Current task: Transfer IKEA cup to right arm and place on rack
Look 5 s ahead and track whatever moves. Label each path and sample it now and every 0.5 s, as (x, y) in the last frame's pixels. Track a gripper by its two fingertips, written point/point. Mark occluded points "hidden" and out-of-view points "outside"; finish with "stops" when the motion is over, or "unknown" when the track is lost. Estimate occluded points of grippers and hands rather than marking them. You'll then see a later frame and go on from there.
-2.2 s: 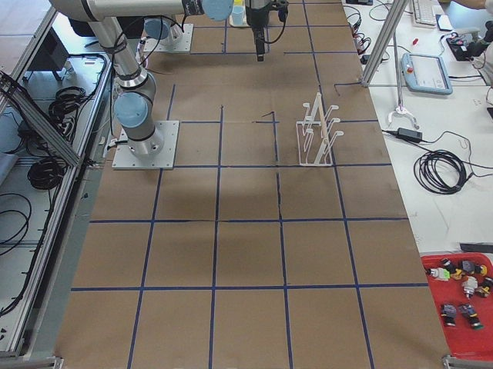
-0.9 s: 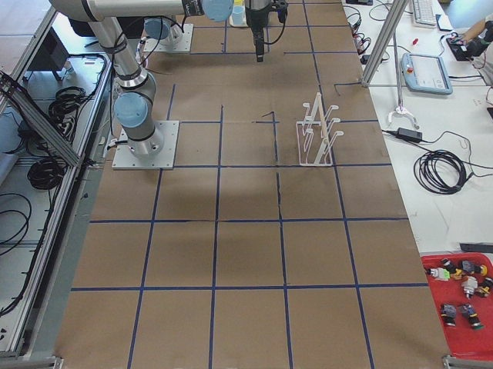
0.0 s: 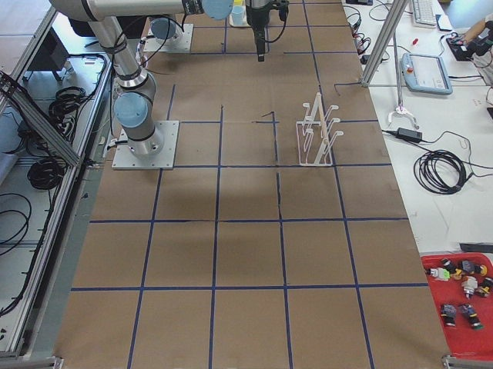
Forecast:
robot's left gripper: outside outside outside/(263, 0) (264, 6)/(264, 14) (264, 12)/(264, 20) (261, 15)/(262, 22) (262, 18)/(262, 21) (264, 13)/(264, 13) outside outside outside
robot's right gripper: (260, 47)/(261, 61) (260, 47)/(262, 61) (260, 47)/(261, 61) (260, 48)/(261, 62) (260, 48)/(261, 62) (260, 48)/(261, 63) (259, 49)/(261, 63) (259, 50)/(260, 64) (260, 49)/(262, 64) (275, 43)/(275, 59) (286, 30)/(282, 50)

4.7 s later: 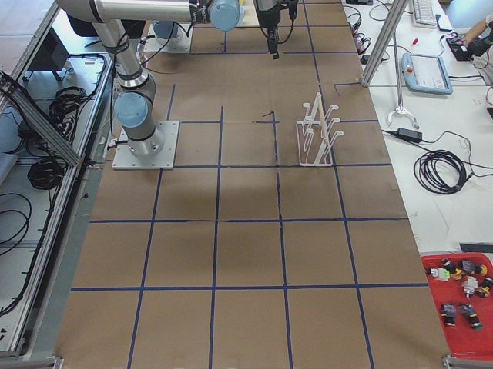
white cup: hidden hidden (308, 0) (299, 11) (287, 23) (285, 24) stops
robot's left gripper: outside outside outside (285, 12)/(284, 13) (280, 24)/(279, 24) (274, 23)/(273, 23) stops
robot's right gripper: (280, 39)/(278, 56) (289, 26)/(285, 47) (290, 11)/(281, 36) (279, 16)/(269, 37) (272, 18)/(262, 38) (270, 22)/(258, 40) (282, 17)/(269, 35) (288, 17)/(275, 35) stops

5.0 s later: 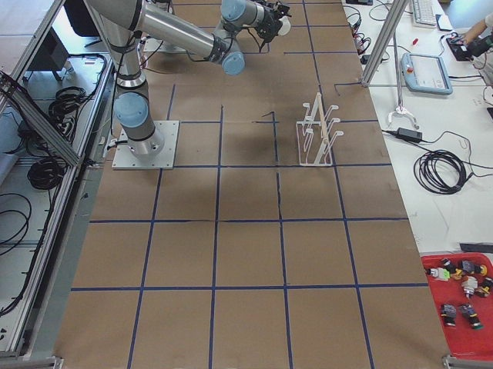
white cup: (283, 25) (283, 25) (283, 25) (286, 25) (298, 28) (313, 36) (326, 54) (340, 73) (346, 86) (342, 92) (339, 99)
robot's left gripper: (273, 22)/(272, 23) (273, 22)/(272, 22) (278, 20)/(269, 21) (285, 10)/(270, 12) (293, 1)/(280, 3) (308, 2)/(302, 5) (310, 6)/(310, 12) (287, 4)/(288, 12) outside outside outside
robot's right gripper: (290, 18)/(278, 35) (290, 20)/(280, 33) (290, 19)/(280, 33) (291, 18)/(282, 32) (308, 22)/(300, 38) (332, 40)/(328, 57) (350, 56)/(351, 71) (353, 72)/(355, 85) (350, 85)/(352, 98) (349, 89)/(351, 102) (344, 94)/(345, 106)

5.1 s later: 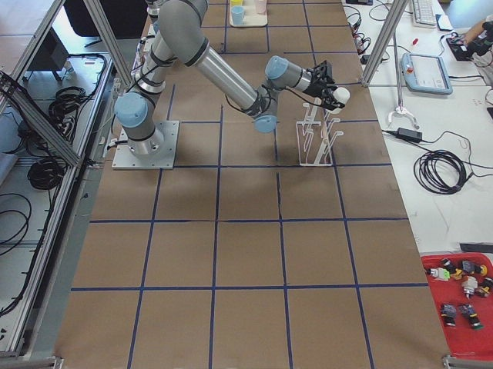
white cup: (338, 100) (333, 114) stops
robot's left gripper: outside outside outside outside/(238, 7) (239, 12)/(239, 20) (239, 13)/(239, 21) (239, 17)/(239, 20) (241, 15)/(241, 15) (254, 1)/(254, 1) outside outside
robot's right gripper: (343, 94)/(344, 107) (342, 91)/(344, 108) (343, 88)/(345, 106) (344, 71)/(346, 89) (337, 42)/(340, 62) (329, 24)/(329, 46) (323, 19)/(320, 43) (306, 12)/(300, 36) (293, 8)/(285, 31) (290, 10)/(281, 31) (290, 13)/(280, 33)

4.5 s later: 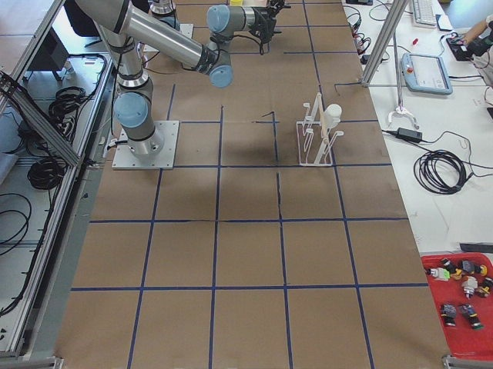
light blue cup: hidden hidden (305, 0) (302, 4) (298, 11) (293, 18) (292, 21) stops
robot's left gripper: outside outside outside (300, 7)/(299, 7) (289, 19)/(288, 19) stops
robot's right gripper: (290, 10)/(281, 31) (290, 13)/(280, 33) (290, 14)/(280, 34) (292, 16)/(281, 36) (290, 19)/(277, 36) (289, 21)/(276, 38) (292, 19)/(279, 36) (298, 17)/(284, 33) (302, 15)/(288, 32) stops

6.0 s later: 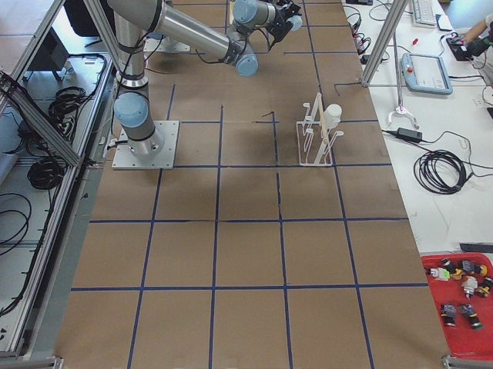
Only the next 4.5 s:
light blue cup: (293, 23) (309, 34) (325, 45) (337, 65) (347, 90) (353, 114) (350, 120) (348, 126) (345, 132) (336, 141)
robot's left gripper: (291, 12)/(277, 14) outside/(283, 1) (302, 2)/(294, 4) (301, 5)/(299, 10) (282, 0)/(282, 8) outside stops
robot's right gripper: (301, 16)/(291, 28) (313, 20)/(303, 32) (332, 35)/(324, 51) (345, 63)/(342, 81) (355, 87)/(354, 103) (359, 107)/(360, 121) (360, 118)/(361, 131) (356, 122)/(358, 135) (351, 125)/(352, 138) (350, 120)/(352, 138)

